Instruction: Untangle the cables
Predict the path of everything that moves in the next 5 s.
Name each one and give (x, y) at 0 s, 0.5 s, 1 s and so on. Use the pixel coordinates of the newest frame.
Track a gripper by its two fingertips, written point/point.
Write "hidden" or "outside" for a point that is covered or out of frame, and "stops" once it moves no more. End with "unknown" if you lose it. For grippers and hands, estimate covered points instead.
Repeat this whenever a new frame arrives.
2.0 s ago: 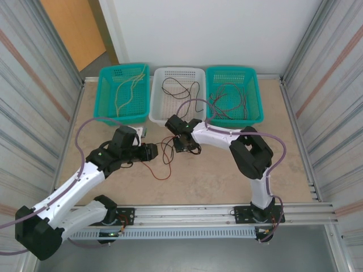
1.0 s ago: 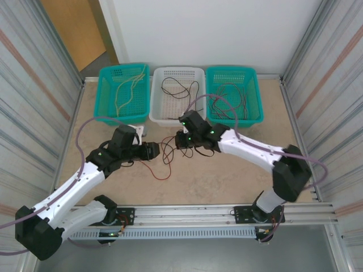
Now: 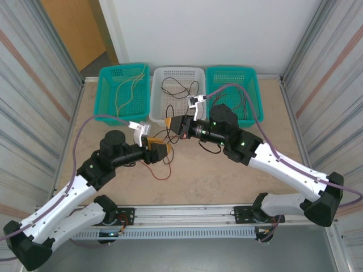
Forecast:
black cable: (171, 126) (171, 123) (173, 122) (178, 124) (178, 112) (178, 90) (179, 103) (180, 104) stops
robot's left gripper: (163, 142)/(171, 147) (167, 137)/(175, 142) (171, 137)/(172, 138) (172, 137)/(172, 137) (170, 121)/(170, 121) (170, 84)/(170, 84) (166, 84)/(174, 81) (143, 123)/(151, 122) (138, 149)/(144, 148) stops
robot's right gripper: (167, 120)/(167, 120) (167, 121)/(167, 121) (169, 121)/(169, 121) (171, 120)/(179, 119) (185, 124)/(196, 126) (200, 141)/(211, 143) (204, 143)/(215, 145) (192, 147)/(202, 148) (173, 152)/(179, 152) (171, 159)/(176, 159) (176, 160)/(176, 160)

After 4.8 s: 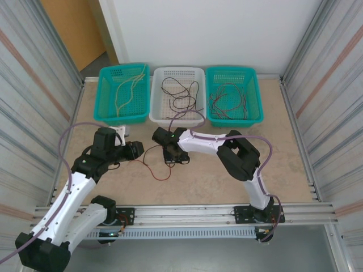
black cable: (162, 154) (171, 152) (175, 137) (172, 132) (170, 128) (168, 124) (170, 122) (169, 117) (165, 113) (161, 112) (162, 112)
red cable: (159, 160) (158, 162) (166, 152) (166, 156) (167, 159) (168, 162) (174, 160) (174, 163) (170, 168) (168, 173) (168, 173)
robot's left gripper: (138, 148)/(144, 147) (138, 147)/(144, 146) (147, 142)/(156, 142) (155, 133)/(162, 133) (159, 128)/(160, 128) (160, 122)/(160, 123) (162, 120)/(162, 120) (160, 115)/(160, 115) (152, 108)/(153, 108) stops
robot's right gripper: (174, 160)/(175, 160) (184, 152)/(185, 152) (187, 138)/(187, 138) (180, 138)/(180, 138) (179, 138)/(180, 138) (174, 140)/(190, 133) (186, 126)/(201, 124) (173, 139)/(181, 138) (178, 149)/(179, 149) (181, 130)/(194, 128) (171, 129)/(181, 122)

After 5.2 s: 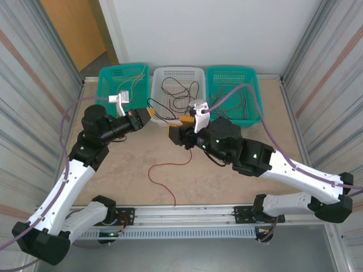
black cable: (162, 112) (166, 115) (169, 118) (169, 123) (173, 108) (176, 94) (179, 105) stops
robot's left gripper: (154, 111)/(154, 111) (155, 115)/(155, 115) (151, 116)/(151, 116) (147, 118)/(147, 118) (138, 118)/(151, 120) (136, 134)/(147, 134) (138, 145)/(149, 144) (161, 156)/(171, 160) (166, 159)/(174, 165) (172, 163)/(179, 169) (173, 158)/(180, 164)
robot's right gripper: (169, 124)/(180, 118) (175, 114)/(177, 113) (186, 120)/(186, 120) (184, 136)/(184, 136) (181, 127)/(181, 127) (185, 92)/(186, 92) (181, 95)/(188, 95) (198, 119)/(206, 119) (210, 132)/(218, 133) stops

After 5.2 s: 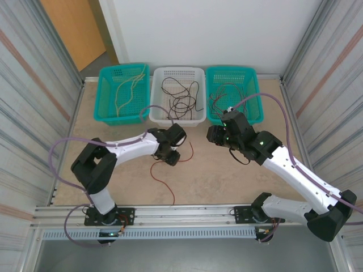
red cable: (170, 171) (170, 171) (173, 162) (176, 150) (179, 146) (179, 139) (177, 130) (176, 119) (178, 117) (194, 107) (222, 93)
robot's left gripper: (166, 156)/(174, 161) (151, 163)/(157, 164) (154, 165)/(155, 165) (163, 144)/(164, 144) (166, 138)/(167, 138) (168, 139)/(168, 139) (167, 141)/(172, 143) (170, 139)/(171, 139) (176, 143)/(177, 143) (167, 143)/(176, 149) (163, 143)/(172, 149)
robot's right gripper: (210, 132)/(219, 134) (210, 132)/(219, 134) (212, 132)/(220, 134) (191, 135)/(201, 136) (169, 130)/(179, 129) (169, 123)/(175, 123) (169, 119)/(169, 119) (166, 114)/(167, 114) (167, 112)/(168, 112) (177, 99)/(178, 99) (220, 77)/(221, 77)

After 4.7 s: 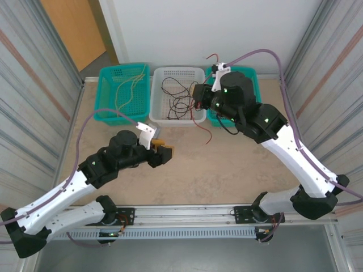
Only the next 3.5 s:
red cable: (202, 101) (235, 88) (230, 99) (226, 102) stops
robot's left gripper: (165, 143)/(174, 149) (162, 143)/(171, 148) (158, 142)/(168, 147) (151, 140)/(164, 144) (126, 131)/(148, 133) (100, 135)/(123, 134) (103, 134)/(124, 133) (113, 130)/(132, 132)
robot's right gripper: (195, 88)/(196, 88) (237, 65)/(237, 65) (236, 63)/(243, 67) (233, 84)/(243, 88) (226, 118)/(248, 120) (256, 142)/(277, 150) (257, 142)/(277, 149) (242, 130)/(261, 131)

